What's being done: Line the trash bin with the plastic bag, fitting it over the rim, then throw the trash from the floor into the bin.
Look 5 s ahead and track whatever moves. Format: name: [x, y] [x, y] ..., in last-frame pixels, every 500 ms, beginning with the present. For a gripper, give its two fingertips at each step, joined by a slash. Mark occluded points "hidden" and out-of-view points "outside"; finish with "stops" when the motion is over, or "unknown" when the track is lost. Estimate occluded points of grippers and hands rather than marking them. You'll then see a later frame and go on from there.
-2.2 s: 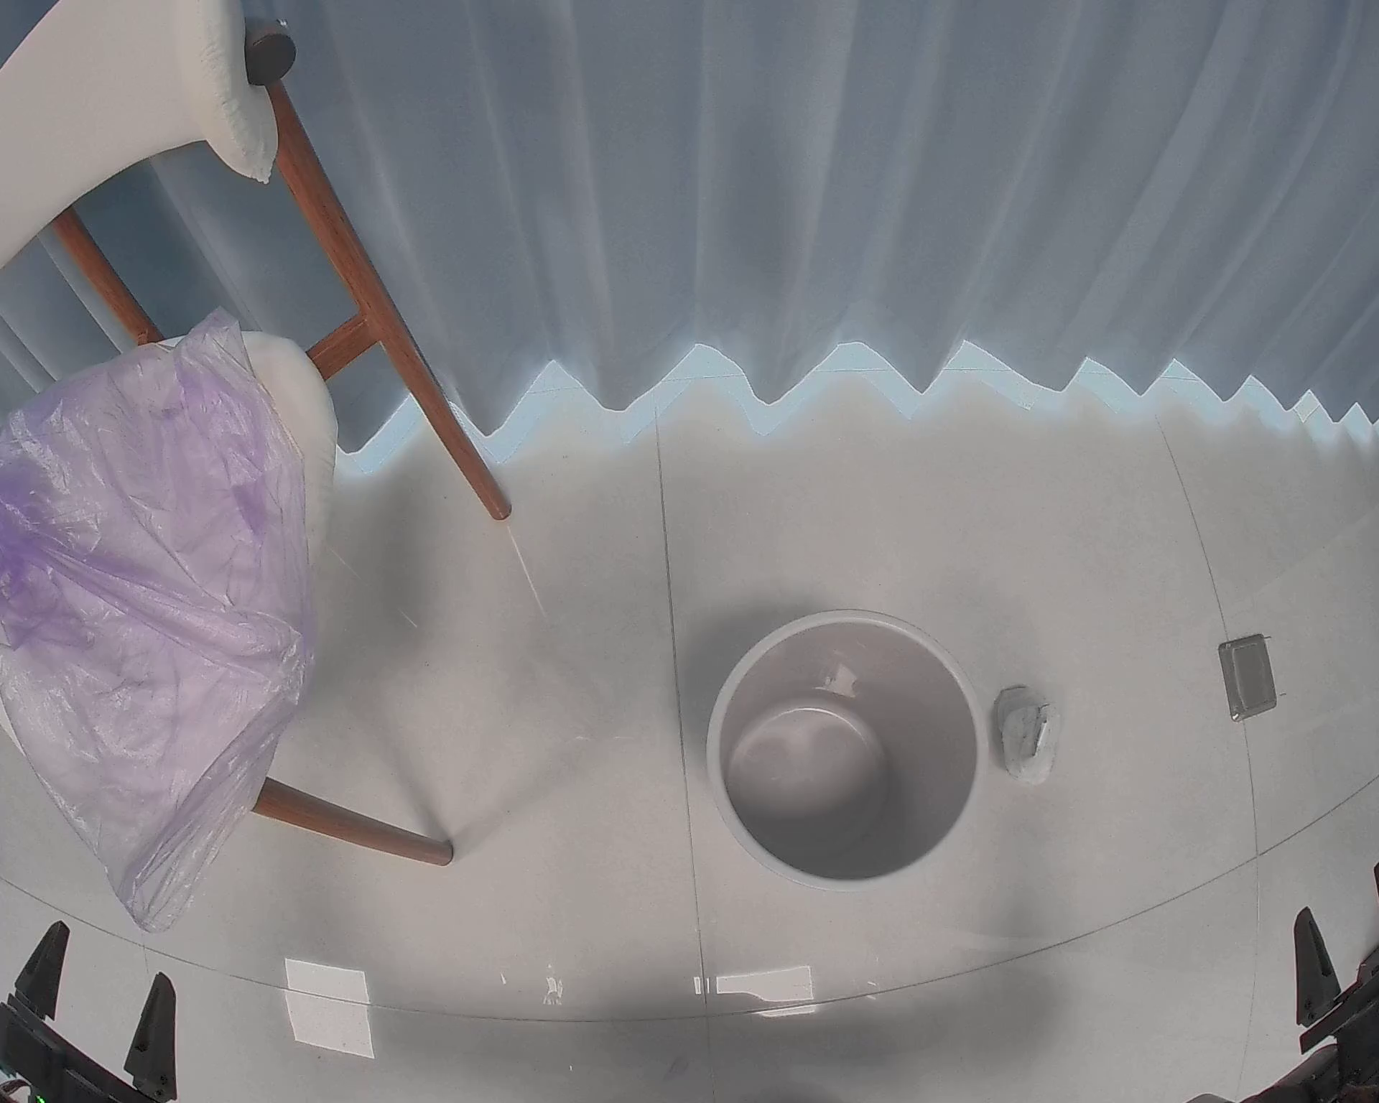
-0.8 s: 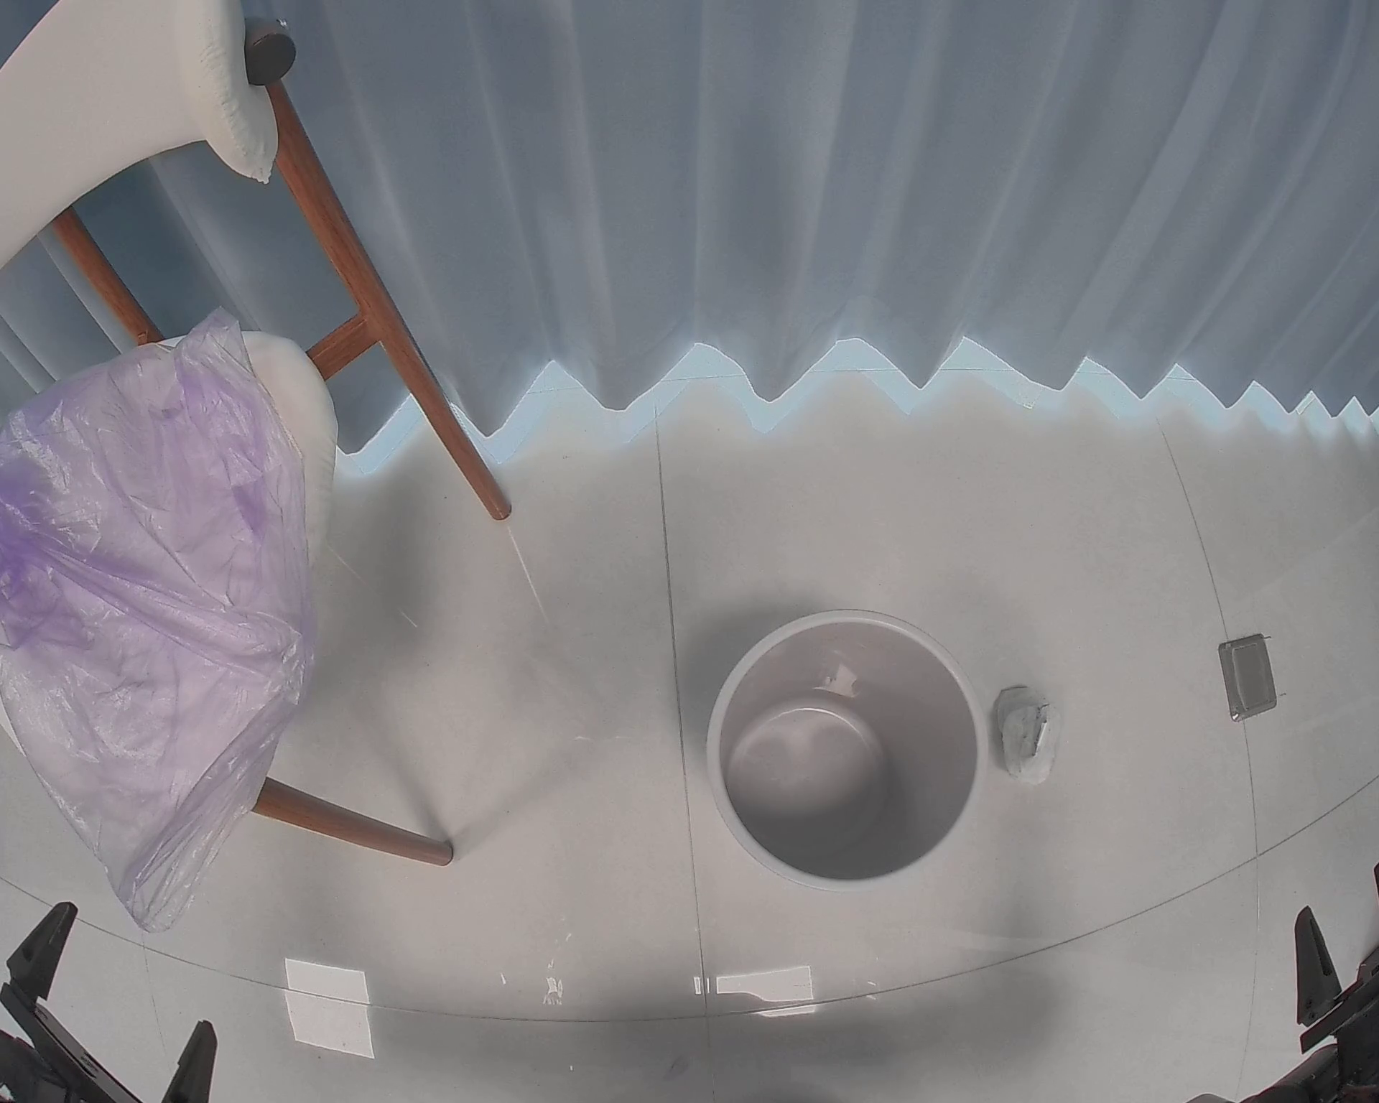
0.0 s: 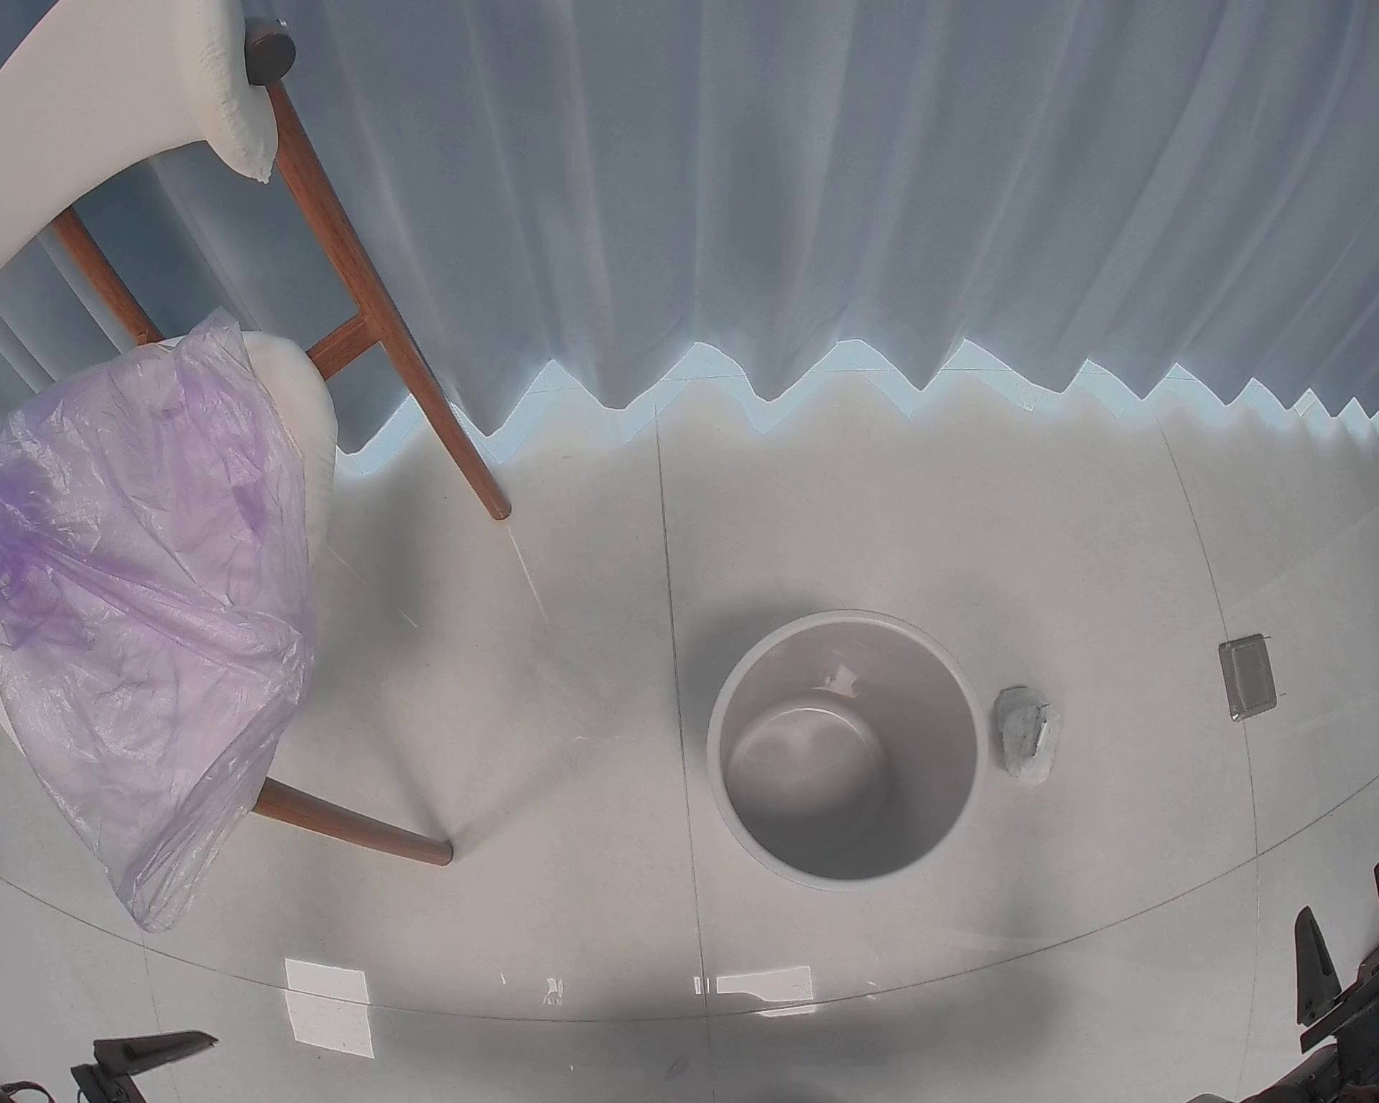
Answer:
robot's left gripper: [212, 1040]/outside outside [145, 1058]/outside [132, 1030]/outside [172, 995]/outside [255, 814]/[292, 1082] [341, 661]/[463, 836] [278, 598]/[428, 687] [223, 552]/[363, 625] [232, 542]/[361, 614] [229, 563]/[329, 622]

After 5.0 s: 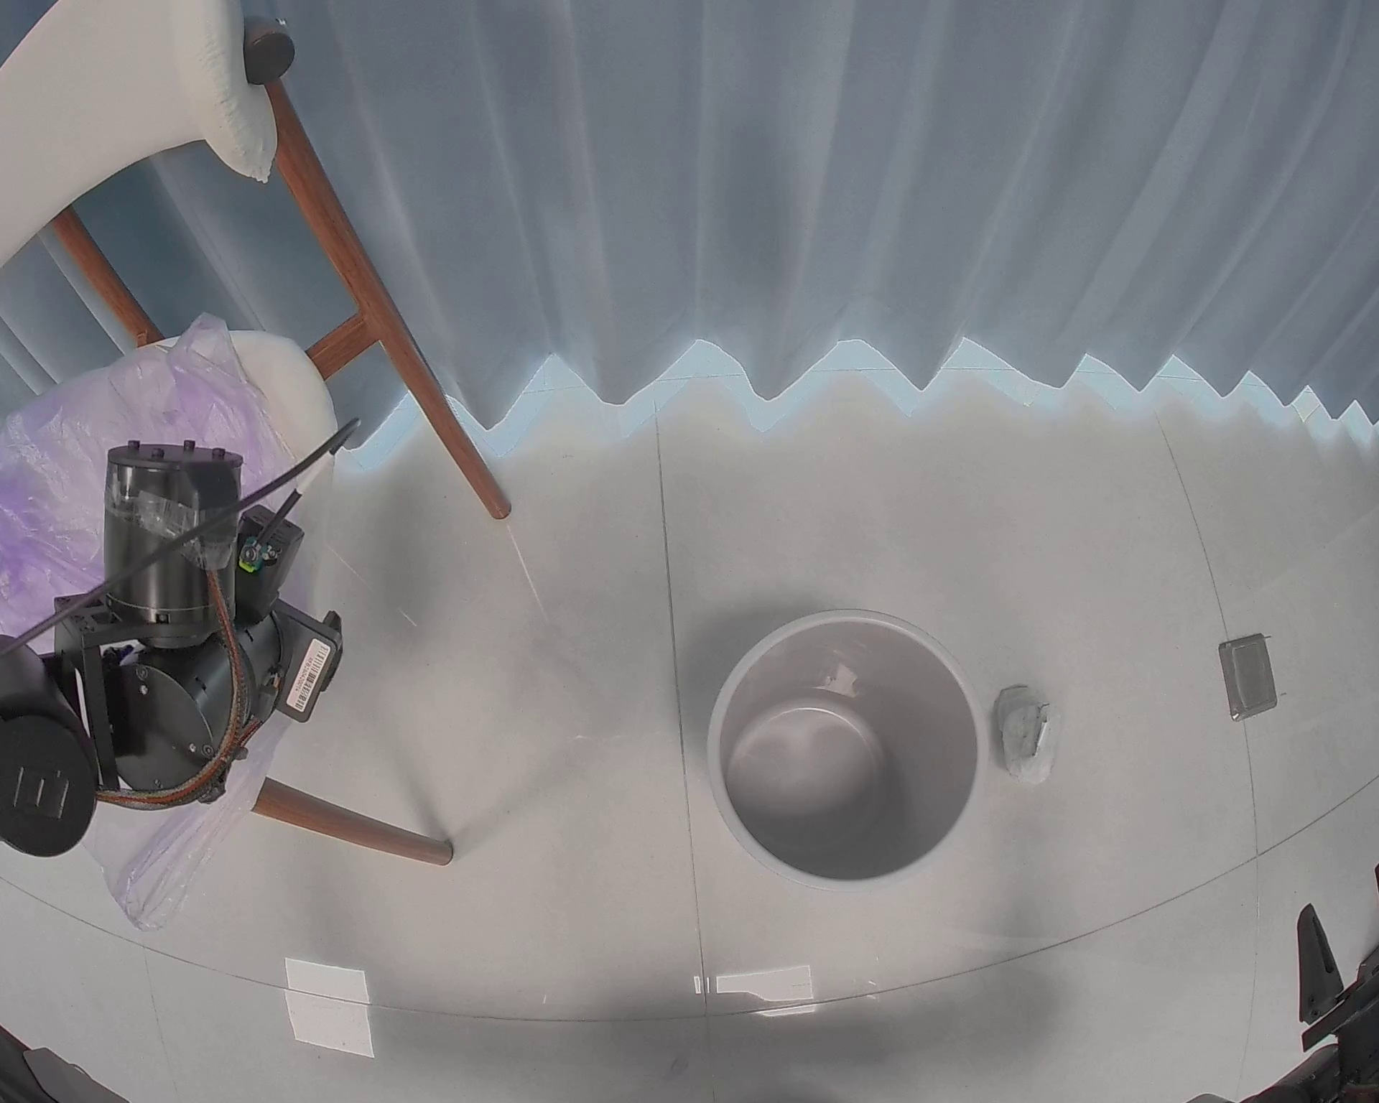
purple plastic bag: [142, 597] [151, 597] [177, 608] [155, 618] [223, 672] [398, 672] [594, 655] [790, 639] [785, 654] [763, 696] [756, 722]
robot's left gripper: [229, 563]/[329, 622] [280, 587]/[288, 590] [298, 652]/[304, 654] [189, 678]/[190, 677] [216, 858]/[211, 865] [340, 769]/[331, 776] [743, 587]/[745, 588] [1048, 509]/[1056, 509] [948, 486]/[954, 484] [881, 510]/[887, 508] [818, 713]/[824, 714]

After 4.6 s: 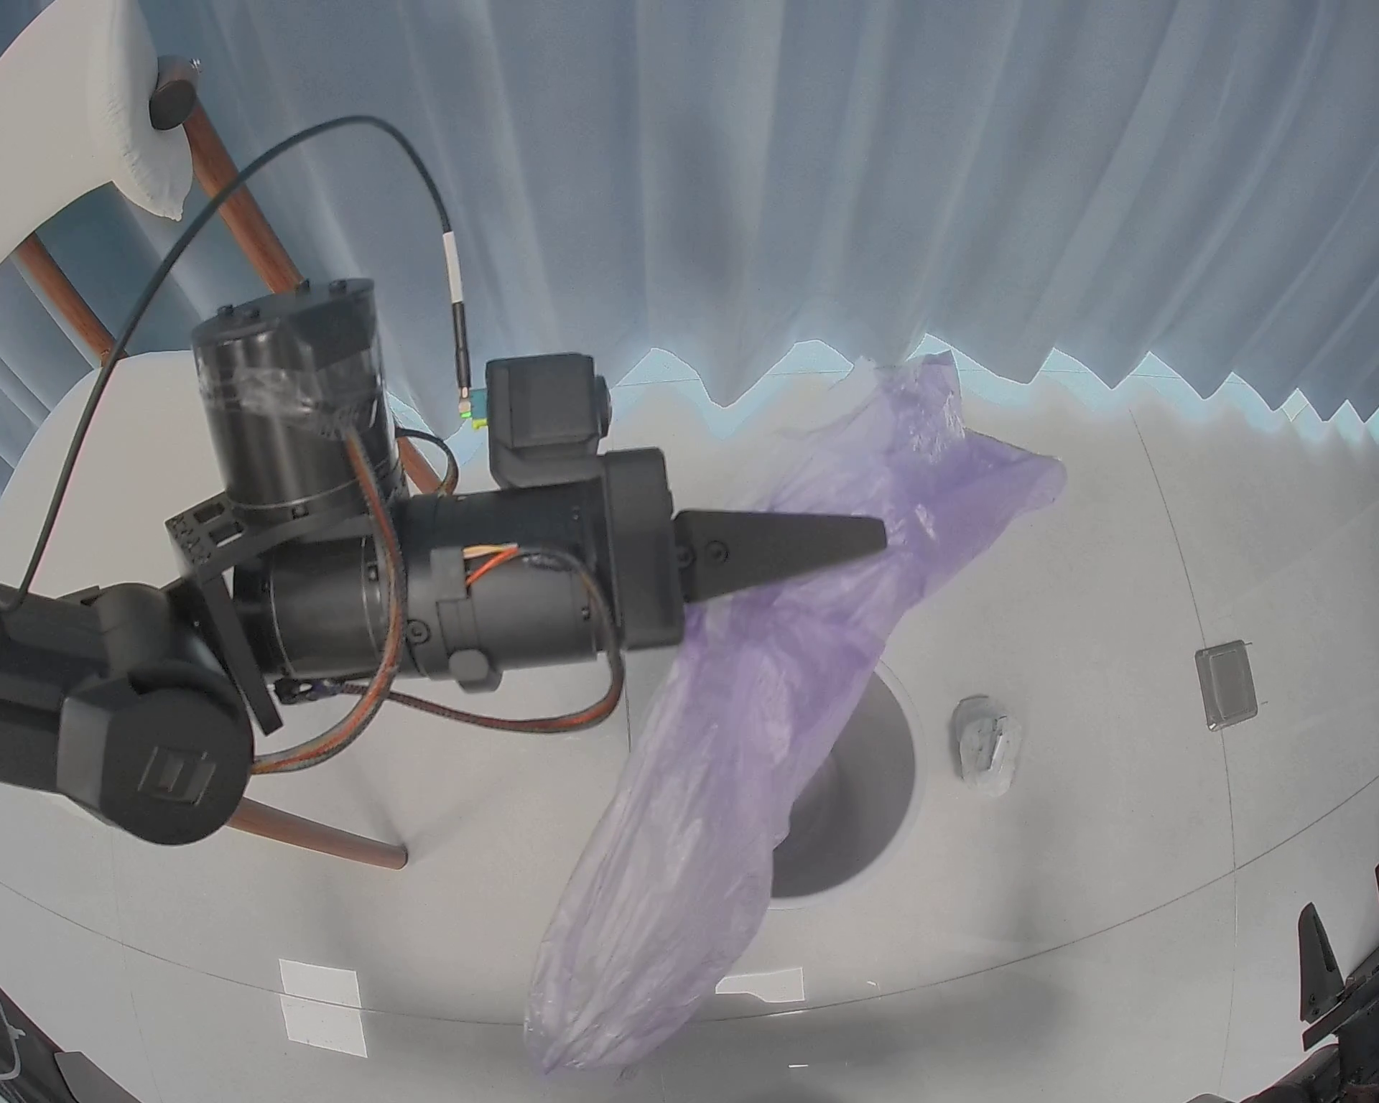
purple plastic bag: [763, 707] [754, 726] [746, 778] [739, 830] [716, 785] [725, 749] [730, 753] [739, 766] [770, 785] [802, 804] [825, 815]
robot's left gripper: [872, 538]/[878, 536] [813, 750]/[819, 752] [907, 804]/[915, 810] [881, 795]/[887, 799] [851, 593]/[857, 593] [860, 562]/[866, 566] [812, 789]/[817, 796] [811, 793]/[815, 802] [818, 945]/[822, 954] [808, 915]/[812, 924] [834, 921]/[838, 930]
robot's right gripper: [1309, 912]/[1378, 873] [1309, 912]/[1378, 873] [1309, 912]/[1378, 873] [1309, 912]/[1378, 873] [1309, 912]/[1378, 873] [1309, 912]/[1378, 873] [1308, 912]/[1378, 873] [1308, 912]/[1378, 873] [1305, 916]/[1377, 873] [1367, 822]/outside [1230, 758]/[1276, 750]

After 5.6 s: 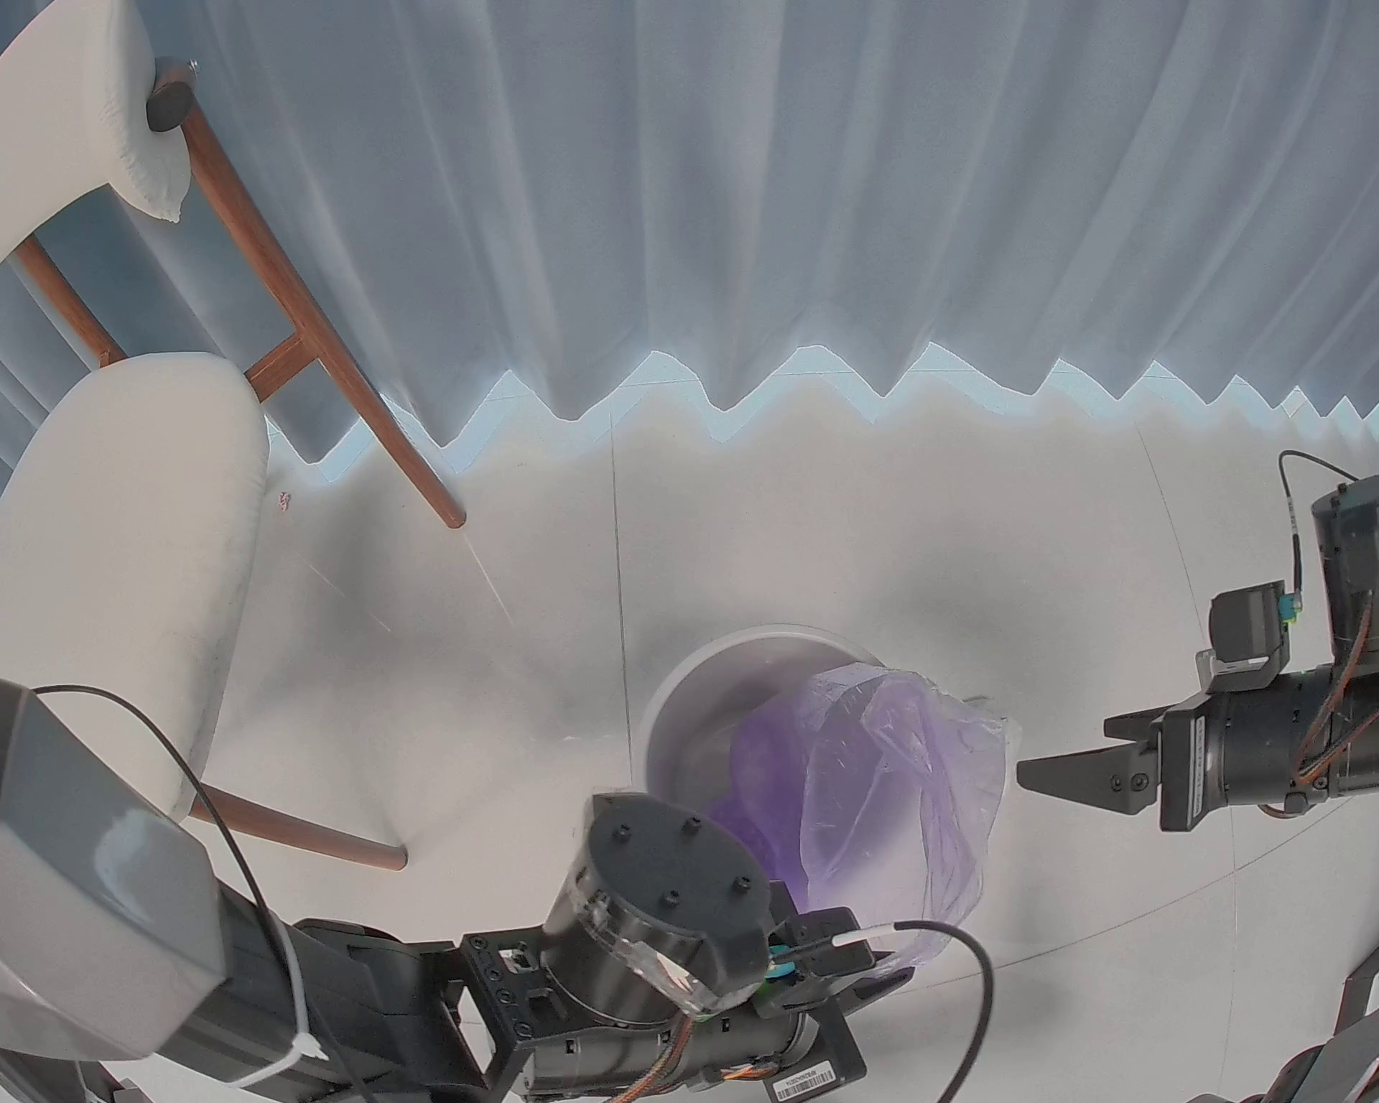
robot's left gripper: [902, 964]/[907, 972] [902, 967]/[906, 975] [900, 969]/[904, 977] [900, 967]/[905, 975] [899, 968]/[904, 976] [895, 956]/[900, 964] [887, 939]/[892, 947] [878, 926]/[884, 933] [878, 923]/[884, 931] [874, 908]/[879, 915] [850, 869]/[856, 876]
robot's right gripper: [1029, 777]/[1113, 736] [958, 788]/[1054, 740] [910, 795]/[1011, 741] [876, 759]/[982, 715] [907, 735]/[1012, 701] [1000, 735]/[1008, 732] [1023, 757]/[1029, 755] [992, 797]/[1089, 765] [989, 801]/[1090, 770] [931, 819]/[1039, 776] [922, 839]/[1031, 793]

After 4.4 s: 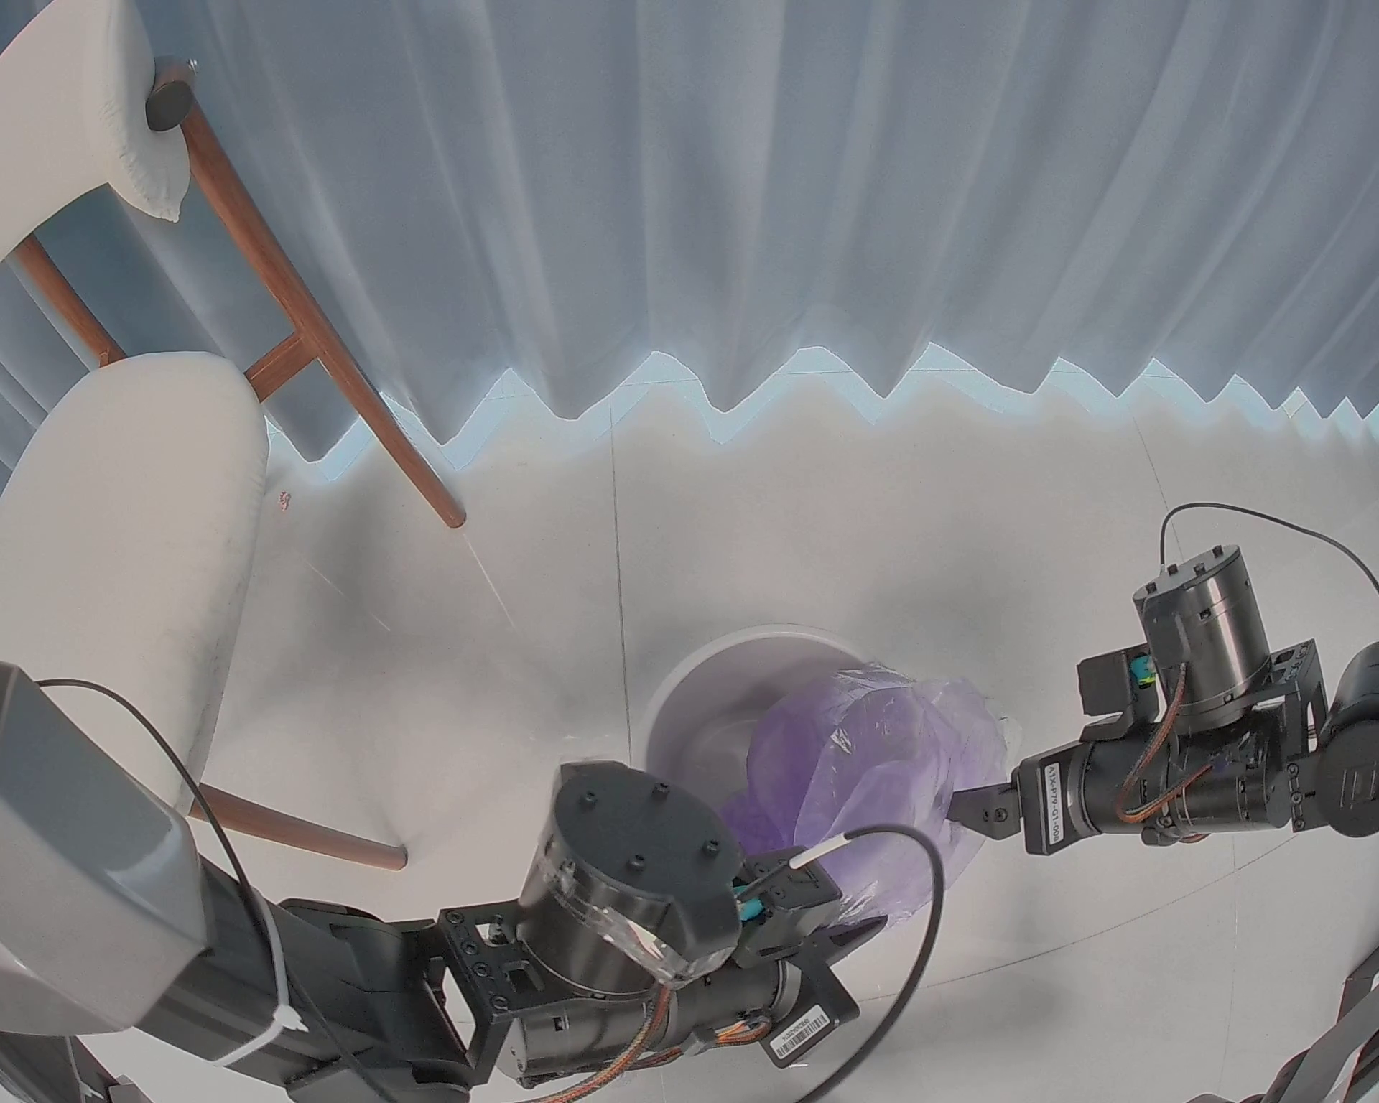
purple plastic bag: [858, 812] [850, 809] [845, 807] [846, 814] [843, 800] [839, 791] [836, 824] [834, 823] [838, 821] [845, 817] [850, 808]
robot's left gripper: [874, 912]/[880, 920] [859, 883]/[865, 890] [853, 858]/[860, 865] [865, 907]/[872, 915] [824, 908]/[830, 915] [814, 825]/[849, 860] [656, 747]/[787, 811] [579, 884]/[693, 969] [685, 905]/[801, 1015] [697, 872]/[818, 958] [627, 876]/[742, 948]
robot's right gripper: [946, 807]/[1052, 769] [914, 829]/[1023, 783] [919, 845]/[1028, 798] [954, 804]/[991, 791] [979, 745]/[985, 743] [984, 701]/[990, 699] [991, 709]/[998, 707] [996, 708]/[1002, 707] [1002, 709]/[1008, 708] [1004, 703]/[1010, 702] [1014, 678]/[1020, 678]

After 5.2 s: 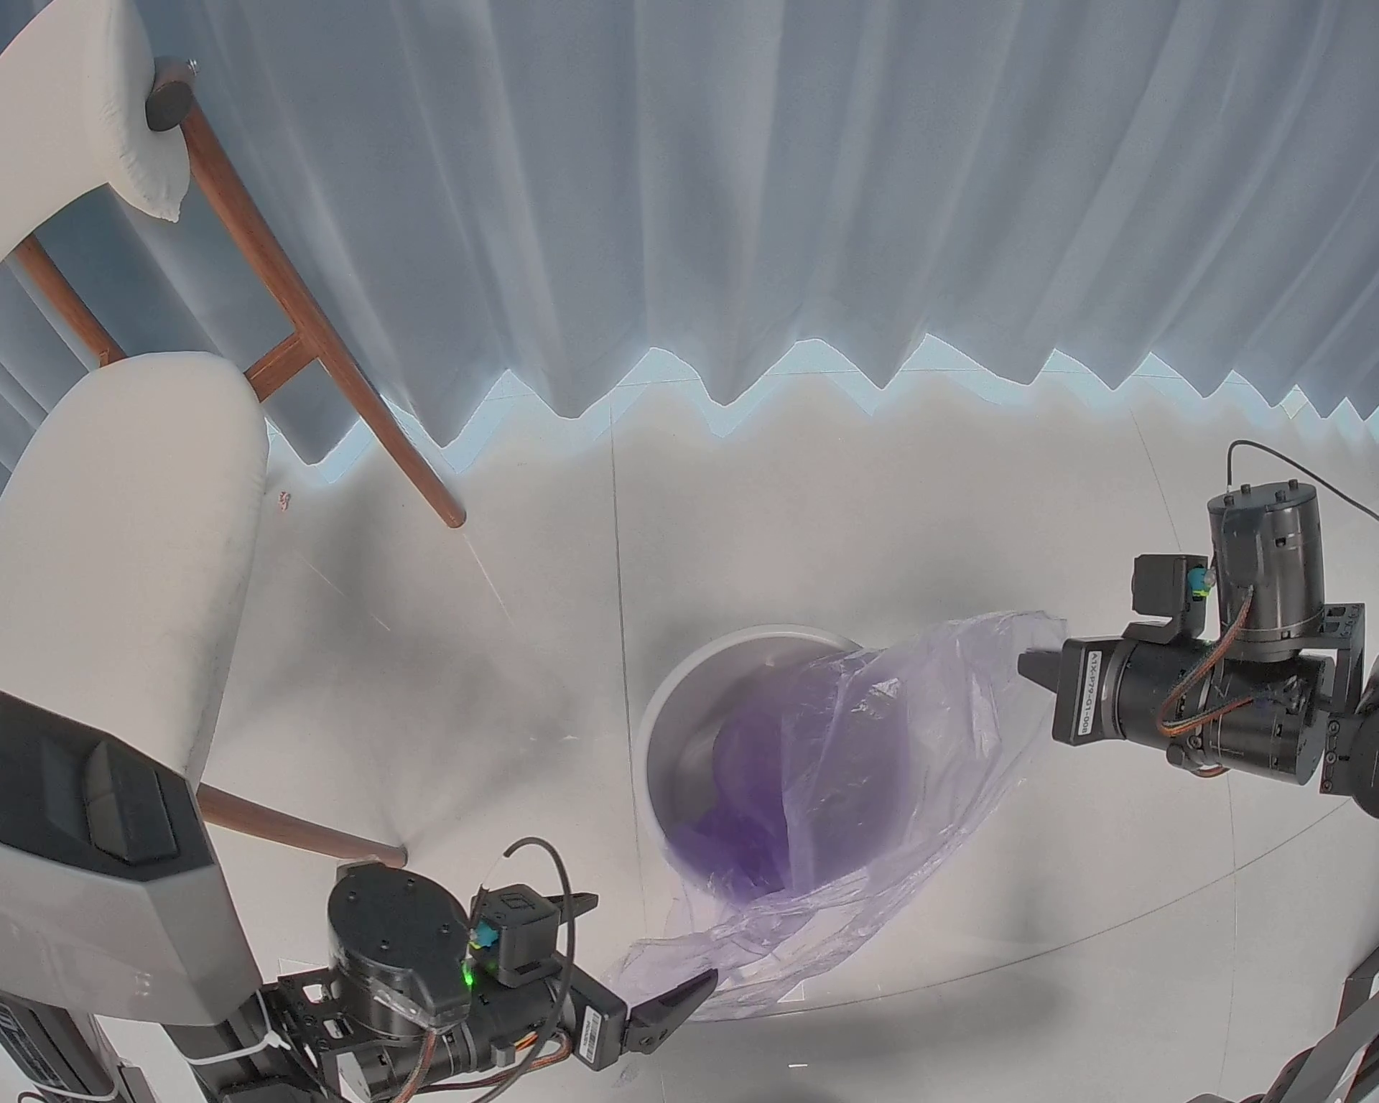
purple plastic bag: [851, 804] [875, 790] [883, 788] [888, 791] [894, 791] [890, 780] [884, 722] [870, 734] [852, 763] [825, 729] [795, 678]
robot's left gripper: [598, 902]/[711, 976] [591, 930]/[701, 999] [628, 912]/[737, 974] [684, 960]/[787, 1033] [757, 963]/[830, 1014] [786, 921]/[792, 923] [758, 748]/[764, 748] [745, 733]/[751, 733] [723, 763]/[729, 762] [696, 673]/[701, 671] [642, 631]/[646, 629]
robot's right gripper: [1026, 668]/[1032, 668] [1044, 628]/[1050, 628] [1050, 621]/[1056, 621] [1050, 620]/[1056, 621] [1049, 620]/[1055, 620] [1055, 601]/[1061, 602] [1024, 520]/[1030, 521] [966, 624]/[972, 625] [968, 682]/[973, 683] [995, 572]/[999, 574] [972, 511]/[976, 513]

